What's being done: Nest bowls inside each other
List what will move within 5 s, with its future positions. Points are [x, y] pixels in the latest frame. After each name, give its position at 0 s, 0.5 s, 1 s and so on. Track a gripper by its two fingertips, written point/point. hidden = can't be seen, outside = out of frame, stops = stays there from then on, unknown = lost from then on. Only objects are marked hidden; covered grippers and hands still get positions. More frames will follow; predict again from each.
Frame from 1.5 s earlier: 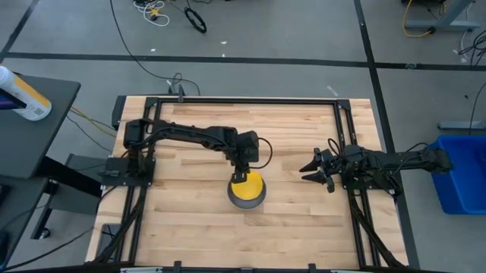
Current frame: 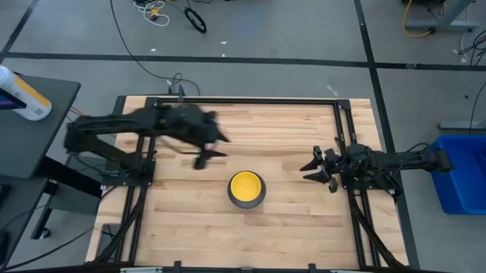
robot's left gripper: [231, 141]/[229, 154] [197, 156]/[193, 169] [183, 165]/[178, 178] [191, 159]/[188, 170] [193, 158]/[192, 169] [194, 156]/[193, 167] [192, 153]/[190, 164] [192, 154]/[190, 165] [191, 156]/[190, 167] [192, 156]/[190, 167] [191, 152]/[191, 163]
robot's right gripper: [303, 177]/[300, 170] [330, 188]/[322, 179] [318, 178]/[313, 169] [307, 171]/[305, 162] [305, 169]/[304, 161] [307, 176]/[305, 168] [309, 173]/[308, 165] [309, 177]/[308, 168] [308, 177]/[306, 168] [301, 165]/[301, 157] [301, 166]/[300, 158]

